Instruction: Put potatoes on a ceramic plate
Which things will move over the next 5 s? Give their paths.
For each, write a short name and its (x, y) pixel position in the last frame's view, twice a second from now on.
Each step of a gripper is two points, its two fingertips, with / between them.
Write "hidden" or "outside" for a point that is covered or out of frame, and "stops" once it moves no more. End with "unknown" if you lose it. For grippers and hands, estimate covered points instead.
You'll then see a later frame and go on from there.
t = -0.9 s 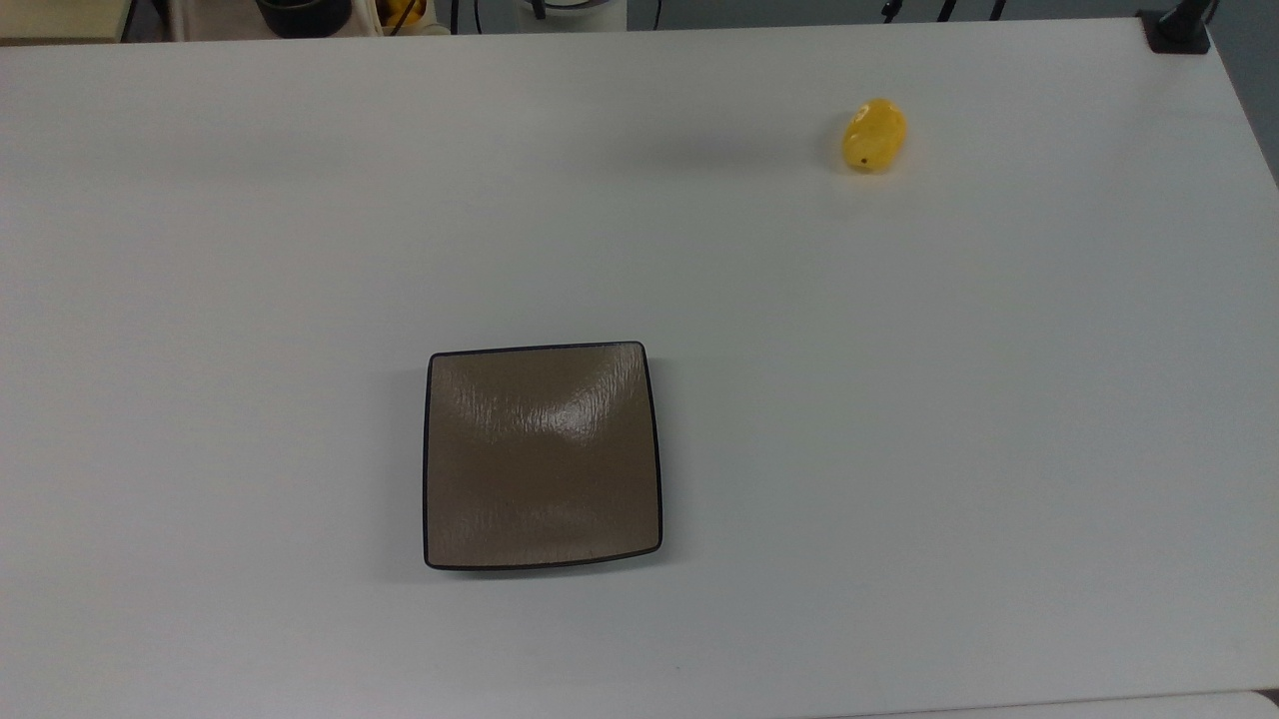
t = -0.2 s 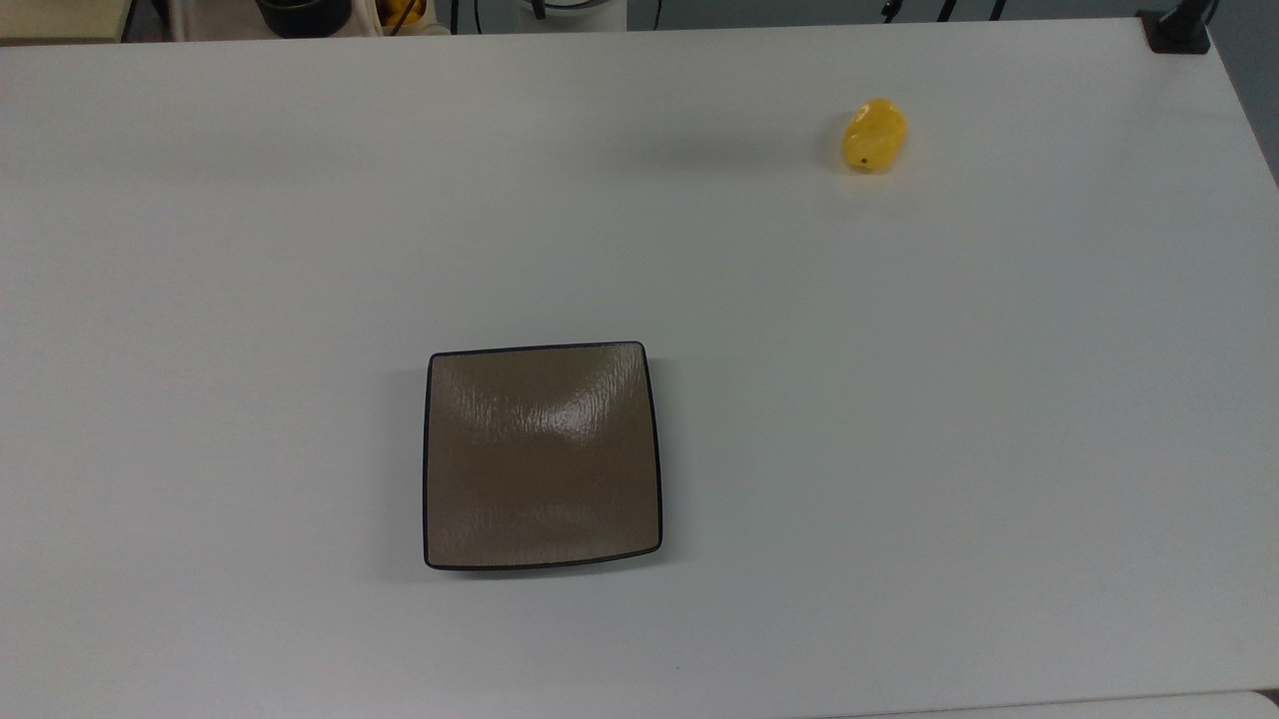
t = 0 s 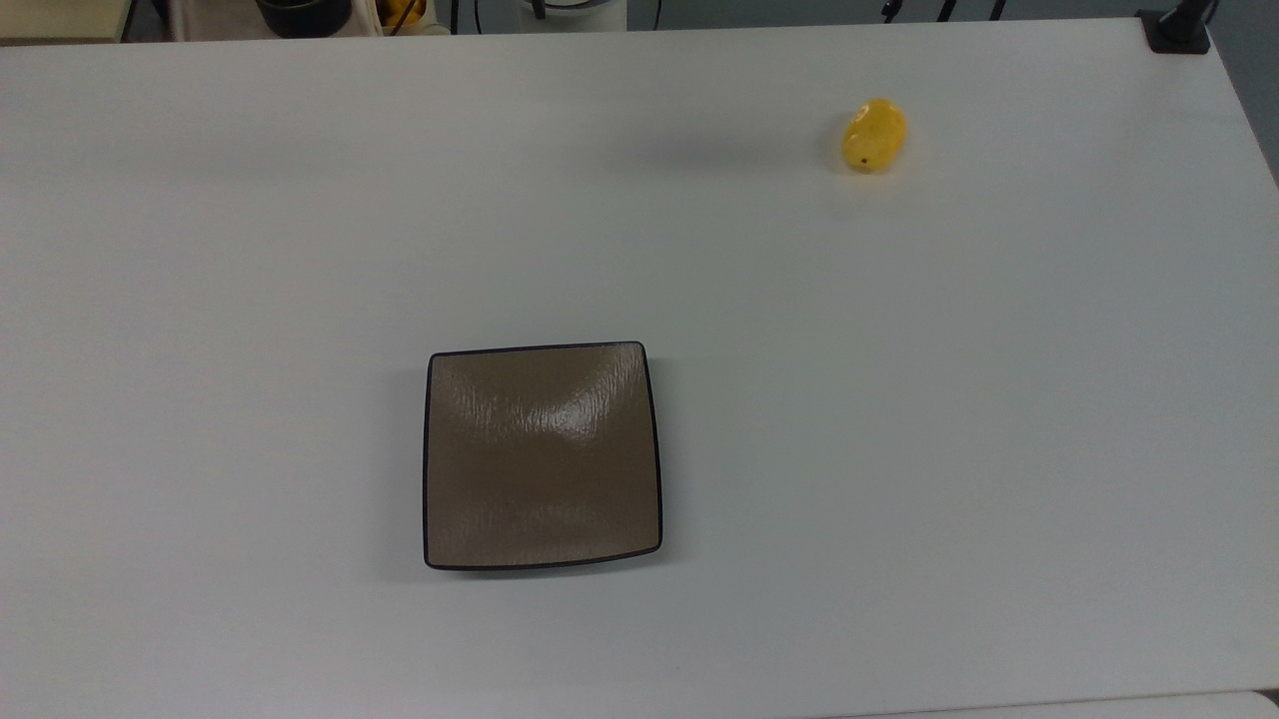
gripper: (543, 14)/outside (549, 16)/outside outside outside outside (856, 7)/(944, 4) (847, 59)/(930, 57) (840, 95)/(919, 94) (823, 124)/(899, 126) (827, 139)/(882, 141) (836, 144)/(885, 143)

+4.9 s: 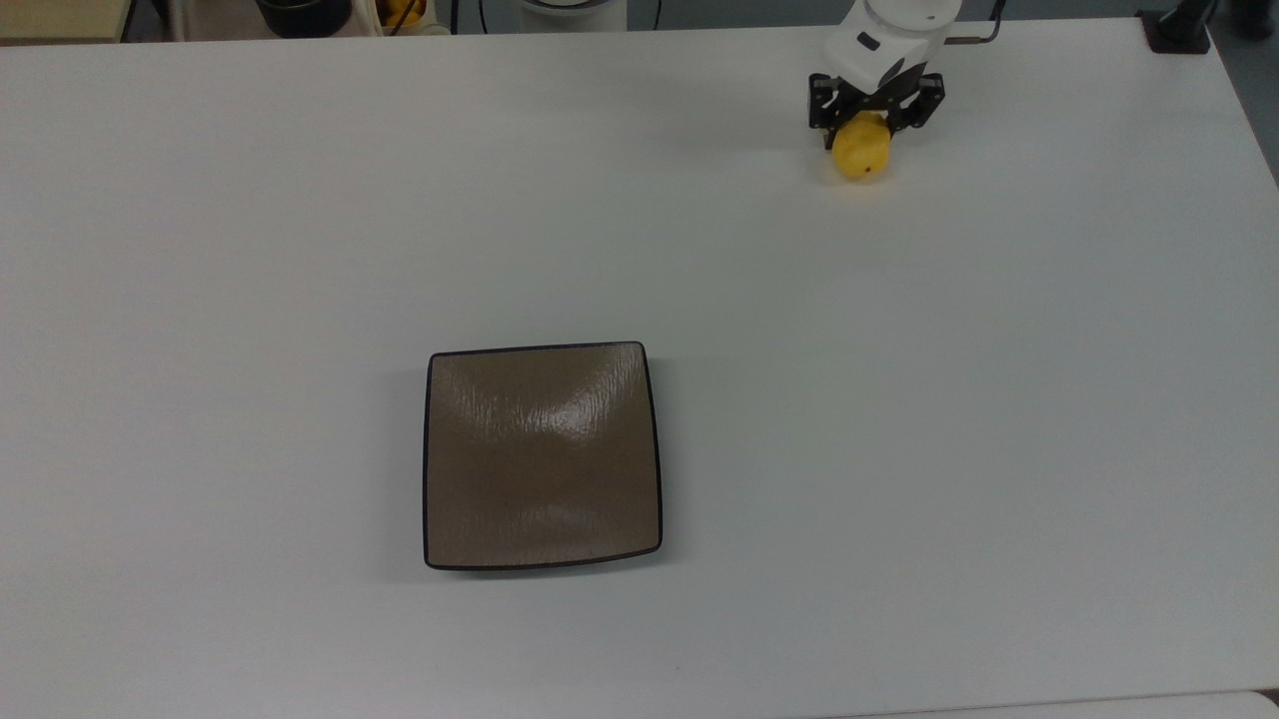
yellow potato: (861, 146) (834, 126) (767, 99) (660, 101) (561, 187) (525, 331) (530, 406) (527, 430) (524, 445) stops
gripper: (834, 144)/(882, 143) (817, 131)/(870, 129) (733, 99)/(793, 94) (612, 97)/(677, 90) (528, 194)/(596, 190) (492, 346)/(559, 346) (502, 421)/(565, 420) (498, 434)/(574, 433) (490, 428)/(588, 427) (460, 262)/(570, 265) (443, 35)/(555, 46)

